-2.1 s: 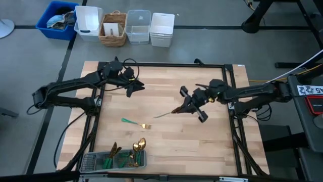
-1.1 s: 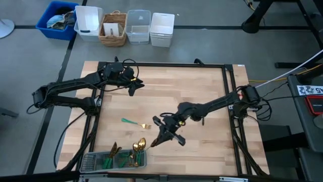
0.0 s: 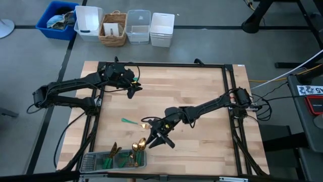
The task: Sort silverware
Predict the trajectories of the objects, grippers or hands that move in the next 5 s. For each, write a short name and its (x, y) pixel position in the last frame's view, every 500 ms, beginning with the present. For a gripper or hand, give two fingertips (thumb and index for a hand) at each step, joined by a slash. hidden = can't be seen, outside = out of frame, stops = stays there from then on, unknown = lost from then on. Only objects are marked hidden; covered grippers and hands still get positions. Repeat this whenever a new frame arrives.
robot's left gripper: (141, 85)/(142, 89) (138, 85)/(140, 89) (134, 98)/(135, 102) (139, 104)/(139, 109) (134, 103)/(134, 107) (135, 102)/(135, 106) (135, 102)/(135, 106) (135, 102)/(135, 106) (133, 101)/(133, 105) (126, 98)/(126, 103) (126, 97)/(127, 101)
robot's right gripper: (148, 148)/(146, 144) (153, 131)/(150, 129) (162, 123)/(160, 120) (162, 123)/(159, 120) (155, 127)/(152, 124) (151, 128)/(148, 125) (149, 128)/(147, 126) (147, 127)/(147, 127) (148, 123)/(148, 123) (151, 113)/(151, 113) (152, 116)/(152, 115)

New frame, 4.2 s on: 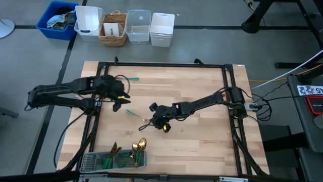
gold fork with green handle: (138, 116) (139, 123) (141, 130) (140, 141) (136, 153) (131, 154) (129, 154) (130, 156) stops
robot's left gripper: (130, 98)/(131, 102) (126, 99)/(126, 103) (126, 96)/(126, 101) (125, 95)/(126, 100) (125, 95)/(126, 100) (126, 96)/(126, 100) (125, 96)/(125, 101) (125, 95)/(126, 100) (123, 89)/(125, 93) (128, 78)/(130, 82) (127, 72)/(130, 75)
robot's right gripper: (150, 121)/(150, 121) (152, 110)/(152, 110) (154, 120)/(154, 120) (153, 138)/(153, 138) (147, 143)/(147, 143) (140, 148)/(140, 148) (135, 145)/(135, 144) (138, 140)/(137, 139) (139, 104)/(138, 103) (152, 93)/(151, 92) (161, 88)/(160, 87)

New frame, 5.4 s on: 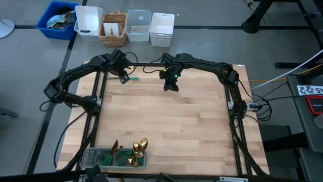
robot's left gripper: (124, 71)/(126, 74) (124, 69)/(126, 72) (124, 79)/(125, 81) (120, 74)/(122, 76) (122, 80)/(124, 82) (118, 78)/(121, 80) (116, 73)/(119, 74) (117, 68)/(117, 68) (119, 63)/(119, 63) (117, 61)/(117, 61) (117, 65)/(117, 65)
robot's right gripper: (165, 91)/(164, 89) (165, 91)/(164, 89) (151, 82)/(150, 79) (142, 81)/(141, 77) (141, 85)/(141, 81) (142, 92)/(142, 88) (147, 96)/(147, 92) (151, 98)/(151, 95) (152, 99)/(152, 95) (153, 99)/(152, 95) (157, 98)/(156, 94)

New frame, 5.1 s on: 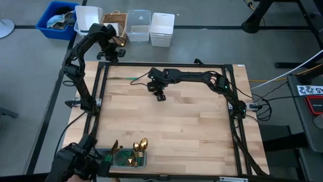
hand on the left: (89, 175)/(80, 169) (89, 175)/(80, 169) (92, 168)/(82, 162) (96, 159)/(86, 154) (96, 156)/(86, 151) (93, 160)/(83, 154) (92, 158)/(82, 153) outside outside outside outside
robot's left gripper: (117, 65)/(117, 65) (117, 65)/(117, 65) (117, 66)/(117, 66) (123, 50)/(123, 50) (122, 49)/(122, 49) (118, 57)/(118, 57) (116, 48)/(116, 48) (112, 62)/(112, 62) (120, 73)/(120, 73) (121, 72)/(121, 72) (122, 71)/(122, 71)
robot's right gripper: (154, 95)/(153, 92) (140, 84)/(140, 80) (140, 84)/(141, 80) (143, 87)/(143, 83) (146, 91)/(146, 87) (146, 91)/(146, 87) (149, 91)/(149, 87) (159, 94)/(158, 91) (160, 99)/(159, 96) (152, 95)/(150, 91) (159, 95)/(158, 91)

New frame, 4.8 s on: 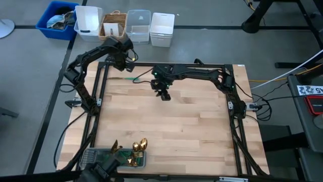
robot's left gripper: (122, 71)/(122, 71) (122, 72)/(122, 72) (124, 71)/(124, 71) (136, 69)/(136, 69) (132, 71)/(132, 71) (121, 81)/(121, 81) (118, 86)/(118, 86) stops
robot's right gripper: (156, 96)/(155, 92) (160, 96)/(159, 92) (162, 97)/(161, 93) (161, 97)/(160, 94) (160, 103)/(158, 100) (166, 108)/(164, 104) (165, 118)/(162, 115) (144, 132)/(142, 127) (135, 160)/(133, 154) (133, 172)/(132, 166) (129, 168)/(129, 161)

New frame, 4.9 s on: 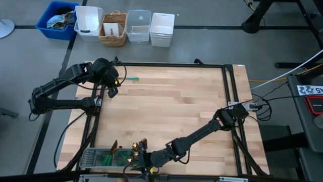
gold spoon with green handle: (141, 151) (140, 145) (144, 140) (154, 136) (165, 132) (171, 129) stops
gold fork with green handle: (131, 154) (131, 150) (135, 146) (146, 142) (157, 137) (163, 134) stops
gray cutlery caddy: (113, 158) (114, 157) (119, 154) (130, 148) (141, 143) (148, 140) stops
robot's left gripper: (120, 85)/(120, 85) (120, 85)/(120, 85) (120, 86)/(120, 86) (121, 83)/(121, 83) (127, 79)/(127, 79) (125, 78)/(125, 78) (126, 78)/(126, 78) (128, 79)/(128, 79) (126, 77)/(126, 78) (126, 74)/(126, 78) (126, 79)/(126, 80)
robot's right gripper: (130, 168)/(129, 162) (129, 166)/(129, 164) (138, 156)/(138, 155) (155, 148)/(155, 148) (167, 145)/(167, 144) (171, 145)/(171, 144) (171, 146)/(171, 143) (171, 141)/(171, 138) (178, 120)/(178, 118) (179, 108)/(179, 106) (180, 112)/(179, 110)

